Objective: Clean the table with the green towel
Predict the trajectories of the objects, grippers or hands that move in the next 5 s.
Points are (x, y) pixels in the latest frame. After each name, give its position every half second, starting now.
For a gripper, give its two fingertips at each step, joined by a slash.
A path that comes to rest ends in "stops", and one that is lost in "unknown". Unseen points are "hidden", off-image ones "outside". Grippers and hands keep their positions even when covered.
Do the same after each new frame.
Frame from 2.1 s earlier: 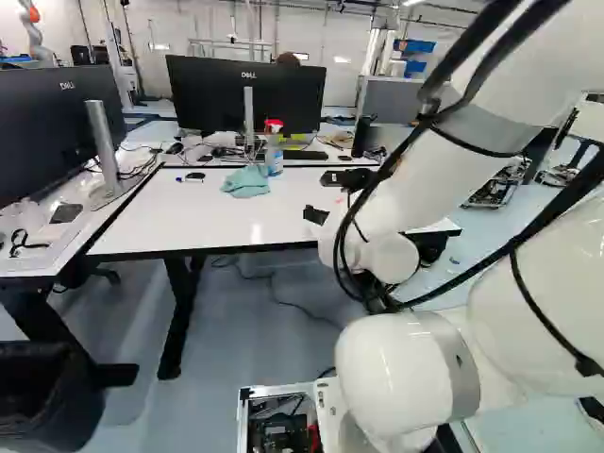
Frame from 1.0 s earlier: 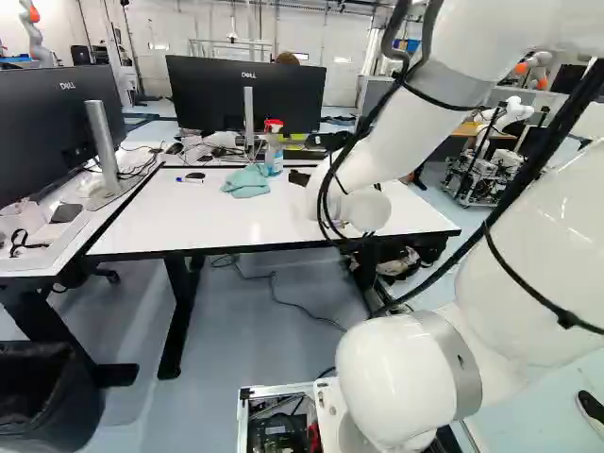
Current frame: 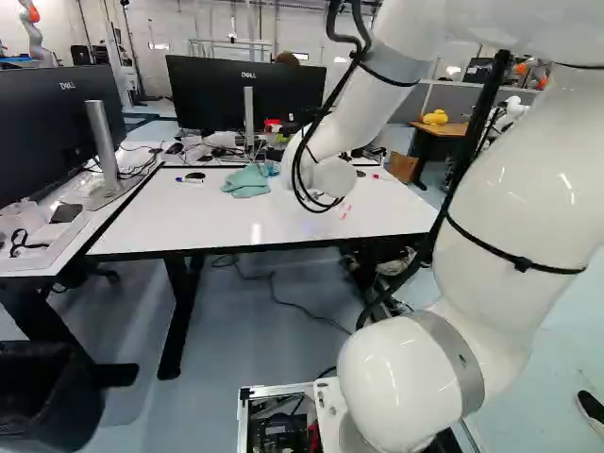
robot's right gripper: (272, 150)/(309, 149) (260, 146)/(296, 145) (254, 149)/(288, 149) (248, 152)/(281, 154) (239, 158)/(272, 160) (230, 166)/(262, 168) (231, 176)/(262, 177) (233, 178)/(262, 180) (243, 180)/(252, 180) (246, 176)/(249, 176) (246, 167)/(248, 168)

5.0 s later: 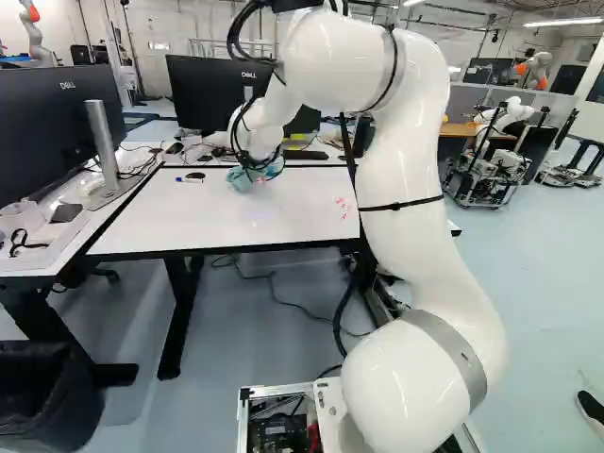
green towel: (248, 176) (248, 167) (250, 165) (256, 169) (266, 175) (280, 179) (293, 182) (309, 186) (324, 190) (338, 192) (347, 194)
robot's right gripper: (246, 167)/(248, 168) (245, 159)/(248, 159) (246, 157)/(249, 158) (253, 162)/(256, 162) (266, 165)/(268, 165) (279, 168)/(282, 169) (293, 172)/(295, 172) (308, 175)/(310, 176) (323, 178)/(326, 179) (338, 180)/(341, 181) (349, 181)/(352, 182)

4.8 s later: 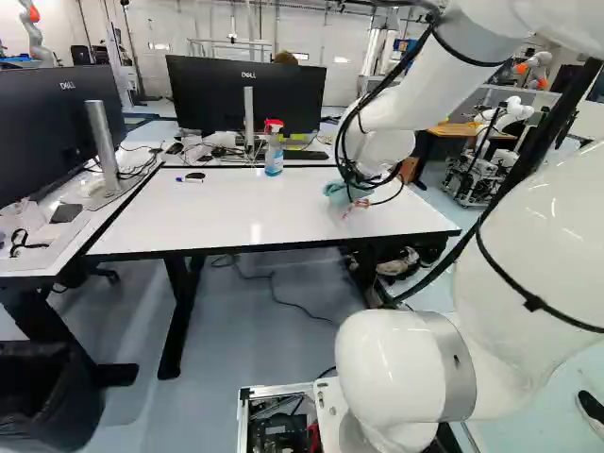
green towel: (346, 193) (347, 196) (347, 198) (345, 202) (343, 207) (343, 210) stops
robot's right gripper: (347, 181)/(350, 182) (349, 183)/(352, 183) (348, 187)/(350, 188) (347, 191)/(349, 192) (345, 196)/(348, 197) (344, 202)/(347, 203) (346, 204)/(349, 204) (349, 202)/(351, 203) (349, 202)/(352, 203) (347, 210)/(350, 211) (347, 213)/(349, 214)

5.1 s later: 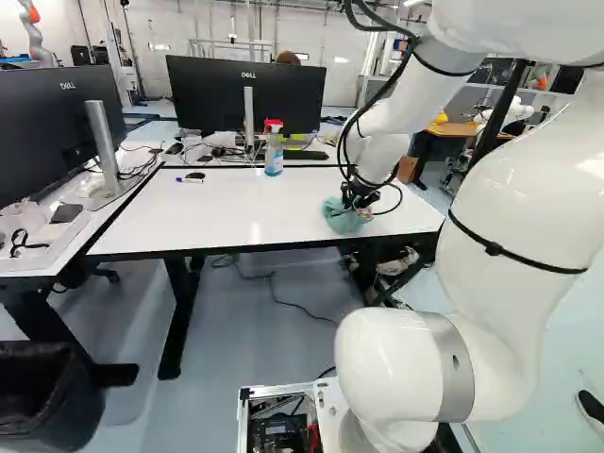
green towel: (345, 214) (343, 209) (337, 206) (330, 203) (329, 207) (332, 213) (344, 217) (354, 216) (360, 210) (359, 204) (350, 200)
robot's right gripper: (347, 213)/(349, 213) (345, 206)/(347, 207) (341, 199)/(343, 200) (330, 198)/(332, 199) (329, 205)/(331, 205) (333, 212)/(335, 213) (347, 217)/(349, 218) (360, 216)/(362, 217) (366, 209)/(368, 210) (363, 202)/(365, 203) (353, 197)/(355, 198)

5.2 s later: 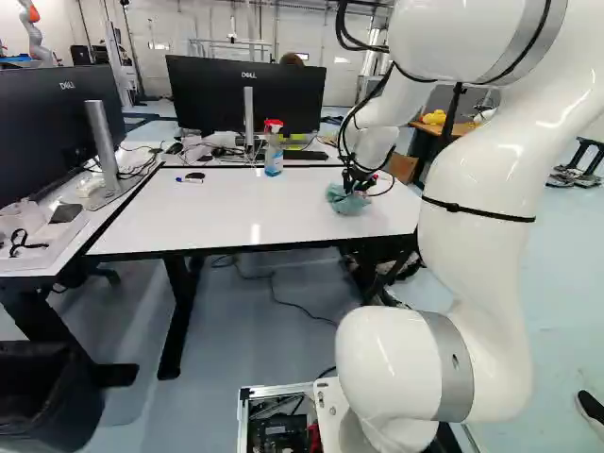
green towel: (346, 198) (334, 199) (326, 202) (317, 206) (318, 213) (322, 217) (319, 216) (306, 217) (298, 222) (297, 222) (302, 207)
robot's right gripper: (348, 197)/(350, 198) (335, 196)/(338, 197) (324, 198)/(327, 199) (318, 204)/(320, 204) (320, 211)/(323, 212) (328, 216)/(331, 217) (324, 210)/(326, 211) (310, 206)/(313, 207) (299, 212)/(302, 213) (299, 213)/(302, 213) (303, 198)/(306, 199)

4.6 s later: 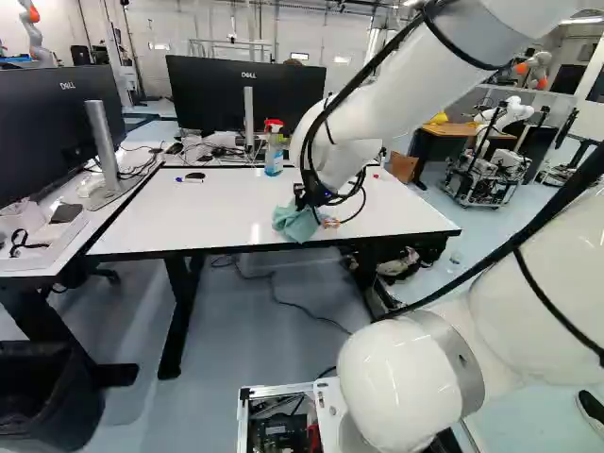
green towel: (297, 222) (303, 204) (310, 194) (322, 192) (334, 189) (336, 192) (336, 197) (335, 205) (334, 206) (330, 208) (326, 210)
robot's right gripper: (299, 212)/(302, 212) (304, 195)/(307, 195) (311, 183)/(314, 184) (322, 179)/(325, 180) (336, 179)/(338, 180) (338, 180)/(341, 181) (337, 189)/(339, 190) (335, 198)/(338, 199) (335, 201)/(337, 202) (334, 207)/(336, 207) (326, 209)/(329, 209)

